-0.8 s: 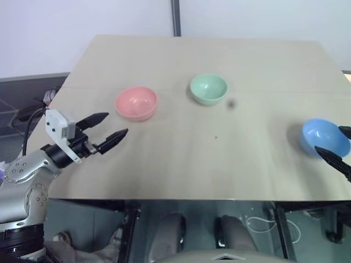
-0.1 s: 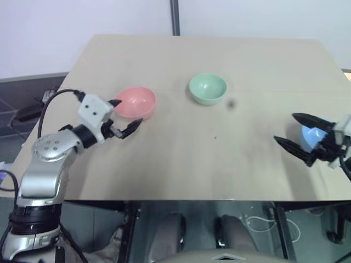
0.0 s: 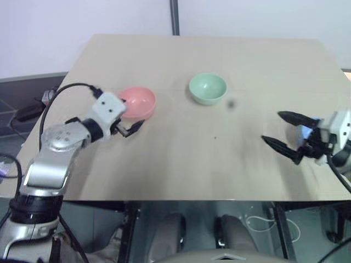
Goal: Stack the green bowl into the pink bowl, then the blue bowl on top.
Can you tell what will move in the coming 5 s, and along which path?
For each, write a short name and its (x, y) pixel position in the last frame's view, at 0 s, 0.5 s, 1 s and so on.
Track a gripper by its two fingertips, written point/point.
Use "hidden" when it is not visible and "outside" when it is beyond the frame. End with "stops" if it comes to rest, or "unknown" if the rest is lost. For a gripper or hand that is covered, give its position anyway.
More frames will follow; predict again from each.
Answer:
pink bowl: (136, 104) (170, 111) (205, 118) (217, 126) (220, 127) (220, 127) (218, 127) stops
green bowl: (208, 89) (208, 89) (208, 89) (208, 89) (209, 88) (210, 83) (213, 100) (215, 117) (216, 124) stops
blue bowl: (325, 138) (325, 138) (325, 138) (325, 138) (325, 138) (325, 138) (324, 137) (324, 136) (323, 135) (318, 133) (280, 127)
left gripper: (126, 100)/(145, 119) (164, 116)/(176, 129) (202, 132)/(207, 138) (198, 103)/(199, 121) (193, 84)/(193, 100) (202, 89)/(200, 93) (203, 93)/(202, 102) (205, 96)/(205, 111) (194, 103)/(196, 126) (182, 111)/(186, 138) (171, 112)/(180, 135)
right gripper: (261, 136)/(277, 113) (258, 139)/(275, 116) (254, 142)/(273, 119) (253, 142)/(274, 120) (251, 140)/(273, 119) (250, 140)/(272, 120) (263, 139)/(288, 122) (276, 137)/(304, 123) (291, 140)/(309, 131) (299, 140)/(305, 136) (278, 136)/(289, 126)

